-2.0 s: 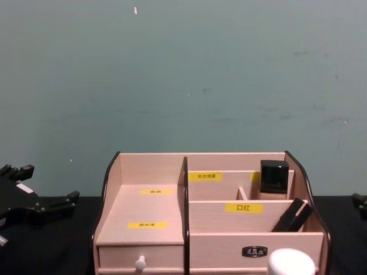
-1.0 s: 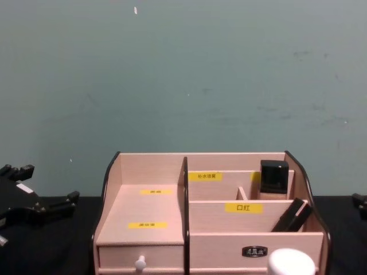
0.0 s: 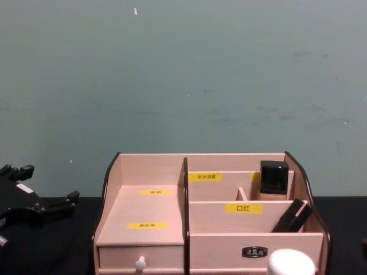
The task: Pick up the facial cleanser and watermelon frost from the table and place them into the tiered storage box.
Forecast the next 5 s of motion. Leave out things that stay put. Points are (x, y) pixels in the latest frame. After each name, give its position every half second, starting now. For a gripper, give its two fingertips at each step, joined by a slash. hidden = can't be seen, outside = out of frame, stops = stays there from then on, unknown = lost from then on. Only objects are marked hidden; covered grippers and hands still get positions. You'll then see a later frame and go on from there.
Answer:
frosted cream jar with blue lid: hidden hidden hidden hidden hidden hidden hidden hidden hidden (359, 258) (344, 202)
robot's right gripper: outside outside outside outside outside outside outside outside outside outside (343, 194)/outside

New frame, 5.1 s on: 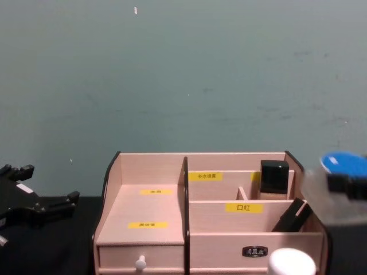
frosted cream jar with blue lid: (341, 189) (286, 131) (237, 125) (202, 137) (172, 157) (155, 175) (150, 185) (148, 195) (147, 199) stops
robot's right gripper: (336, 183)/(365, 167) (283, 109)/(305, 98) (229, 108)/(246, 99) (196, 126)/(213, 117) (164, 144)/(182, 133) (145, 167)/(163, 152) (138, 178)/(156, 162) (137, 185)/(156, 169) (138, 175)/(163, 154) (183, 125)/(213, 107) (221, 155)/(255, 133)

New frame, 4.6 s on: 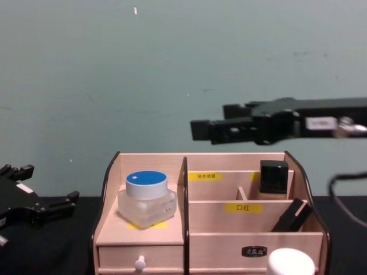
white spray bottle: (291, 265) (291, 265) (291, 265) (291, 265) (291, 265) (290, 265) (285, 268) (287, 262) (275, 221) (256, 161) (240, 130)
robot's right gripper: (194, 127)/(225, 110) (229, 179)/(264, 152) (252, 269)/(285, 231) outside/(287, 265) outside outside outside outside (245, 257)/(266, 232) (234, 148)/(255, 134) (220, 122)/(239, 111)

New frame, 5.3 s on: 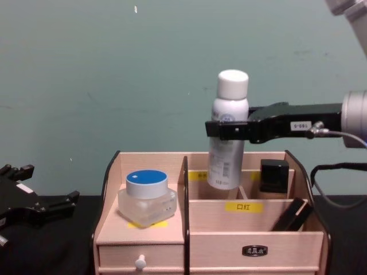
white spray bottle: (228, 131) (222, 145) (215, 158) (216, 172) (218, 178) stops
robot's right gripper: (210, 127)/(228, 116) (204, 141)/(221, 130) (197, 155)/(214, 143) (199, 169)/(216, 157) (196, 171)/(220, 154) (194, 170)/(222, 152) (185, 136)/(216, 119) (208, 109)/(242, 92) (266, 94)/(306, 79) (334, 117)/outside (355, 147)/outside

